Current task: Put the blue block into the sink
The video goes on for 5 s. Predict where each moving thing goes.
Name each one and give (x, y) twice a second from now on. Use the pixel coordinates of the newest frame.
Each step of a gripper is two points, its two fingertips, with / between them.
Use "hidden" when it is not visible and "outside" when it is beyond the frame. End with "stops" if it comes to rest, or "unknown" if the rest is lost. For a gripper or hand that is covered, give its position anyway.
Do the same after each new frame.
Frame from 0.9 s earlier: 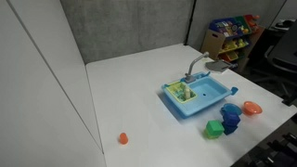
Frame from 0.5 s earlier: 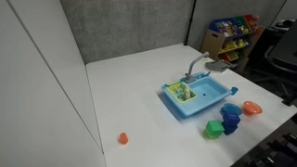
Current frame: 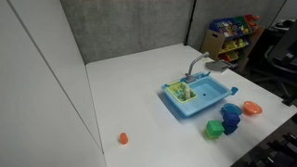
blue block: (231, 119) (231, 119) (231, 119) (231, 119) (231, 119) (231, 119) (231, 119) (231, 119) (232, 118) (232, 110) (229, 97)
gripper: outside/(284, 65) (290, 76)/(272, 79) (284, 86)/(266, 88) (278, 99)/(260, 101) (268, 105)/(251, 107) (254, 107)/(238, 110) (245, 113)/(230, 116) (242, 115)/(227, 119) (239, 117)/(226, 121) (237, 116)/(228, 118) (237, 98)/(228, 100)

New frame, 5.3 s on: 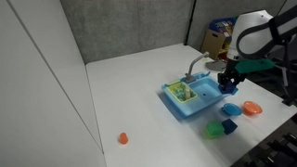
blue block: (227, 87) (219, 82) (214, 84) (214, 90) (211, 94) stops
gripper: (233, 89)/(224, 91) (224, 84)/(215, 85) (220, 86)/(212, 87) (219, 92)/(211, 93) (216, 94)/(207, 95) (219, 85)/(205, 86) (227, 72)/(211, 74) (244, 54)/(227, 57) (267, 35)/(249, 40) (295, 26)/(277, 31) outside/(293, 32)

